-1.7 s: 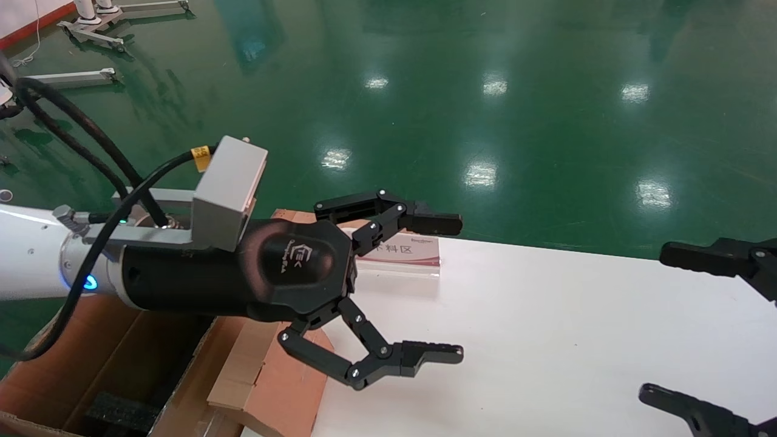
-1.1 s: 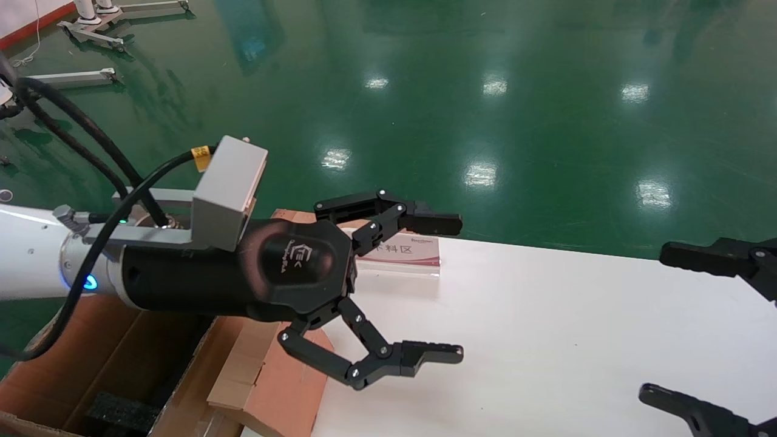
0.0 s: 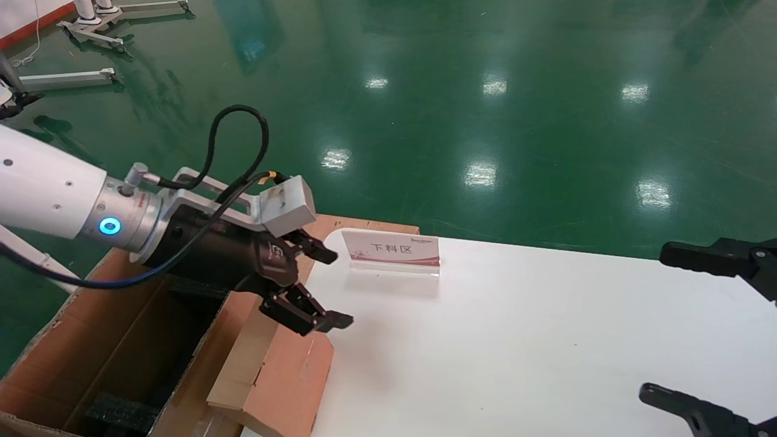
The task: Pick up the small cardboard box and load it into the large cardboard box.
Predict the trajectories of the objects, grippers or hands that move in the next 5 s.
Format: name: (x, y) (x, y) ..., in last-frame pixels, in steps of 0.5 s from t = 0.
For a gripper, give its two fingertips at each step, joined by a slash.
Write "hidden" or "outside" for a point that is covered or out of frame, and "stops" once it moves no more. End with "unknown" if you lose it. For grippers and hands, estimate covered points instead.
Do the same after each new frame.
robot's left gripper: (348, 319)/(341, 266) (322, 303)/(306, 260) (311, 303)/(288, 266) (299, 309)/(274, 272) (287, 334)/(263, 295) (272, 359)/(249, 319) (273, 382)/(251, 339) (265, 385)/(244, 343) (265, 385)/(244, 343) (265, 383)/(247, 346) (263, 377)/(252, 355)
robot's right gripper: (648, 398)/(662, 251) (648, 398)/(662, 251) (648, 398)/(662, 251) (648, 398)/(662, 252) (648, 398)/(661, 252) (648, 398)/(661, 252) (648, 398)/(661, 252) (648, 398)/(661, 252) (648, 397)/(661, 252) (639, 383)/(652, 258) (625, 352)/(634, 276)

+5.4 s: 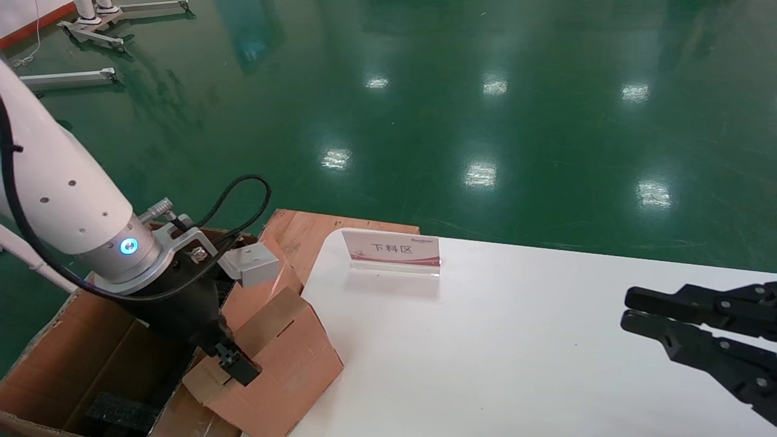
small cardboard box: (266, 364) (276, 271) (205, 161) (139, 184) (101, 260) (91, 292) (91, 307) (92, 314) (97, 311) (102, 312) (106, 317)
robot's left gripper: (265, 363)/(259, 352) (272, 270)/(267, 264) (211, 157)/(207, 153) (131, 195)/(128, 192) (100, 263)/(96, 260) (101, 300)/(97, 297) (104, 307)/(100, 304) (99, 304)/(95, 302) (103, 301)/(99, 299) (106, 299)/(102, 297) (107, 315)/(103, 313)
robot's right gripper: (621, 327)/(625, 294) (621, 313)/(621, 306) (620, 313)/(621, 306) (620, 316)/(622, 303) (622, 338)/(629, 285) (634, 375)/(647, 262) (646, 395)/(660, 252) stops

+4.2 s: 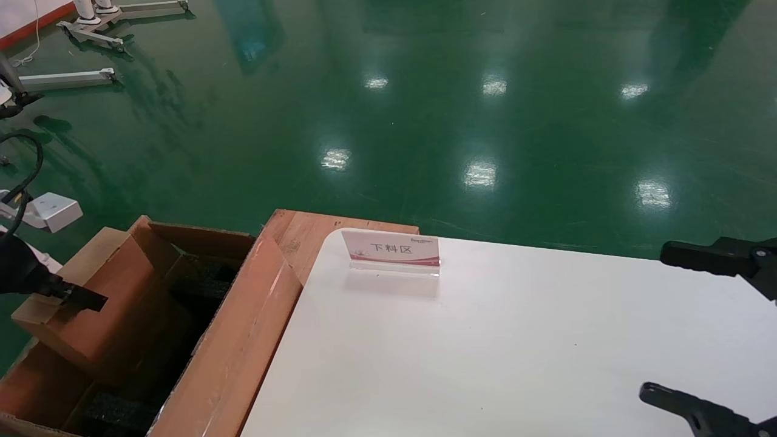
small cardboard box: (100, 310) (104, 314) (108, 319) (112, 324) (154, 348) (172, 358) stops
robot's left gripper: (104, 299)/(100, 297) (108, 306)/(104, 304) (106, 319)/(102, 317) (108, 320)/(100, 317) (114, 322)/(91, 314) (138, 307)/(106, 290) (197, 252)/(169, 225) (245, 243)/(222, 210) (330, 264)/(316, 221) (406, 300)/(400, 240) (455, 337)/(456, 251)

